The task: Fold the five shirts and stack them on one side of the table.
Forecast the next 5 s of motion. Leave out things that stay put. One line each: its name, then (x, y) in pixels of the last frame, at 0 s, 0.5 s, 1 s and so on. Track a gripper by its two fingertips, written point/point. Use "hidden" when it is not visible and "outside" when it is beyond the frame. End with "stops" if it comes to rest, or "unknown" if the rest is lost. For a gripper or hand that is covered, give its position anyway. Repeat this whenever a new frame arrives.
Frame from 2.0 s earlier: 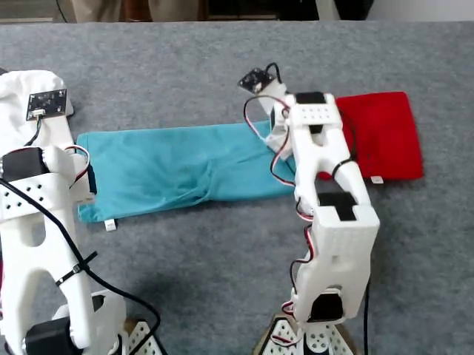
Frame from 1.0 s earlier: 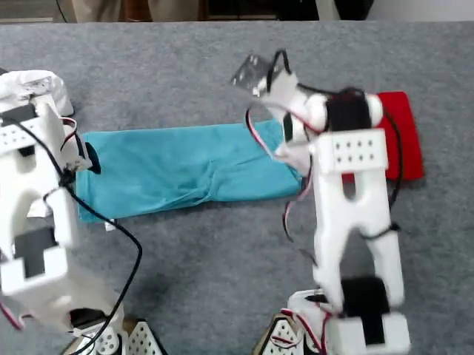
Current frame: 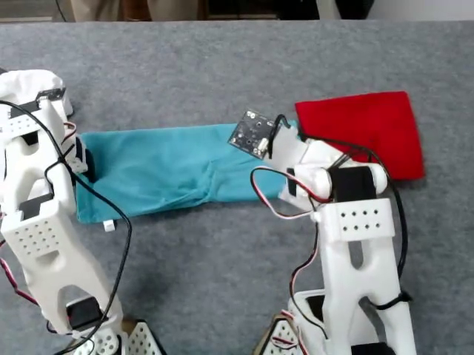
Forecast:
teal shirt: (188, 168) (195, 167) (202, 166) (220, 163) (237, 161) (244, 159) (247, 158) stops
left gripper: (92, 180)/(80, 182) (111, 170)/(102, 173) (131, 160)/(124, 163) (186, 152)/(180, 153) (240, 143)/(234, 141) (270, 145)/(263, 144) (276, 147)/(267, 146) (205, 133)/(196, 134) (134, 120)/(125, 122) (121, 150)/(113, 153) (121, 160)/(113, 163)
right gripper: (295, 195)/(302, 190) (333, 157)/(342, 151) (372, 119)/(382, 113) (421, 106)/(431, 103) (436, 107)/(446, 104) (439, 109)/(450, 106) (426, 111)/(437, 108) (352, 121)/(361, 118) (277, 131)/(285, 128) (266, 147)/(273, 144) (291, 173)/(298, 170)

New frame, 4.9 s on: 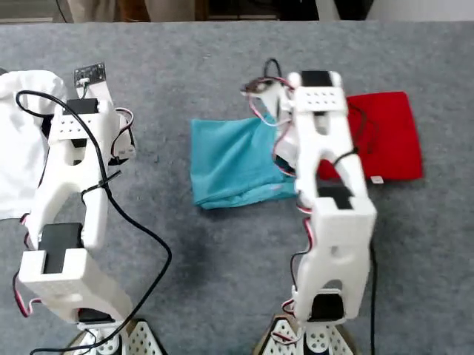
left gripper: (121, 160)/(113, 163) (121, 160)/(113, 163) (201, 136)/(194, 136) (210, 133)/(204, 133) (207, 124)/(200, 124) (205, 142)/(197, 142) (196, 188)/(189, 189) (197, 167)/(190, 167) (196, 154)/(188, 154) (195, 141)/(187, 141) (181, 151)/(173, 151)
right gripper: (286, 169)/(293, 165) (313, 192)/(320, 189) (295, 182)/(302, 178) (295, 194)/(302, 191) (304, 154)/(312, 150) (293, 126)/(301, 122) (292, 130)/(299, 126) (301, 120)/(308, 116) (305, 142)/(312, 139) (309, 165)/(317, 161) (309, 184)/(319, 182)

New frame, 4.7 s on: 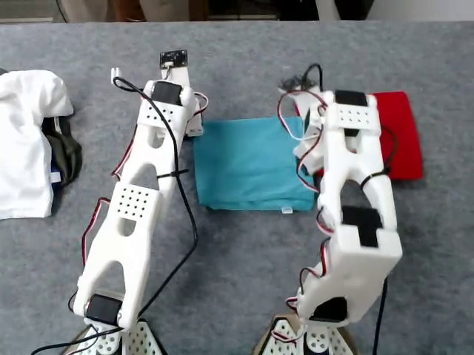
teal shirt: (253, 164) (253, 164) (253, 164) (253, 164) (253, 164) (252, 161) (249, 155) (249, 140) (278, 112) (331, 105) (359, 124)
left gripper: (194, 136)/(187, 136) (173, 161)/(164, 161) (151, 185)/(142, 186) (129, 208)/(119, 209) (124, 212)/(114, 213) (124, 213)/(114, 213) (124, 213)/(114, 214) (119, 214)/(109, 215) (110, 214)/(101, 215) stops
right gripper: (311, 174)/(318, 170) (308, 192)/(320, 190) (306, 209)/(321, 210) (284, 196)/(311, 201) (275, 189)/(302, 199) (276, 181)/(297, 188) (280, 166)/(293, 170) (285, 138)/(292, 141) (311, 105)/(318, 107) (365, 104)/(372, 106) (411, 123)/(418, 126)

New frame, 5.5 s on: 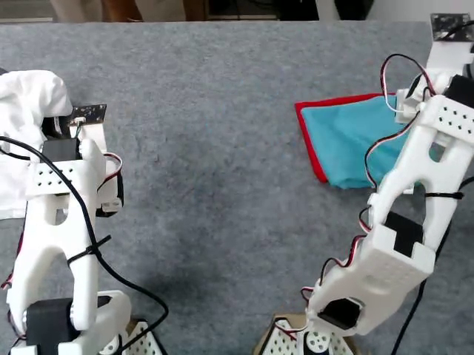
teal shirt: (364, 141) (364, 141) (373, 138) stops
white shirt: (27, 142) (27, 142) (27, 142) (27, 142) (27, 142) (27, 142) (27, 142) (27, 142) (26, 139) (32, 140) (51, 183)
left gripper: (110, 214)/(101, 215) (110, 214)/(101, 215) (110, 214)/(101, 215) (110, 214)/(101, 215) (110, 214)/(101, 215) (94, 211)/(81, 214) (31, 197)/(7, 210) (44, 204)/(17, 214) (38, 195)/(29, 200) (71, 171)/(61, 175) (159, 204)/(146, 202)
right gripper: (407, 124)/(430, 133) (385, 133)/(406, 139) (395, 123)/(414, 131) (412, 149)/(430, 157) (420, 146)/(438, 155) (407, 135)/(426, 143) (356, 157)/(377, 163) (365, 118)/(386, 124) (374, 105)/(396, 109) stops

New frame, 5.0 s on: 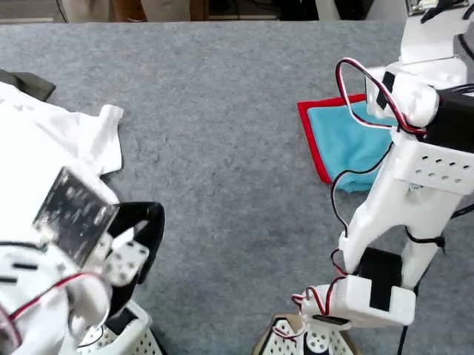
white shirt: (50, 181) (58, 196) (59, 197) (59, 197) (59, 197) (59, 197) (59, 197) (59, 196) (56, 190) (44, 177) (39, 178)
left gripper: (159, 206)/(148, 204) (142, 174)/(106, 171) (118, 169)/(80, 172) (140, 228)/(98, 229) (145, 251)/(107, 249) (149, 271)/(116, 267) (146, 277)/(119, 274) (143, 275)/(123, 273) (118, 248)/(110, 250) (31, 201)/(24, 204) (7, 222)/(1, 225)
right gripper: (376, 106)/(398, 111) (349, 116)/(371, 119) (314, 138)/(336, 140) (260, 157)/(282, 154) (259, 158)/(281, 155) (258, 158)/(280, 155) (258, 158)/(280, 155) (258, 158)/(280, 155) (250, 155)/(272, 151) (186, 149)/(205, 138) (100, 175)/(117, 157)

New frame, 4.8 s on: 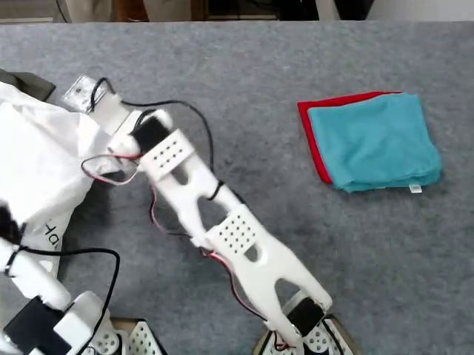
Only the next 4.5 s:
white shirt: (40, 176) (37, 181) (37, 182) (42, 180) (49, 178) (54, 171) (52, 156) (39, 182) (39, 189) (40, 195)
right gripper: (108, 172)/(124, 155) (83, 182)/(102, 161) (86, 181)/(94, 172) (104, 164)/(111, 158) (120, 153)/(126, 148) (142, 134)/(148, 129) (201, 79)/(210, 73) (214, 87)/(225, 79) (148, 146)/(159, 134) (83, 206)/(93, 189)

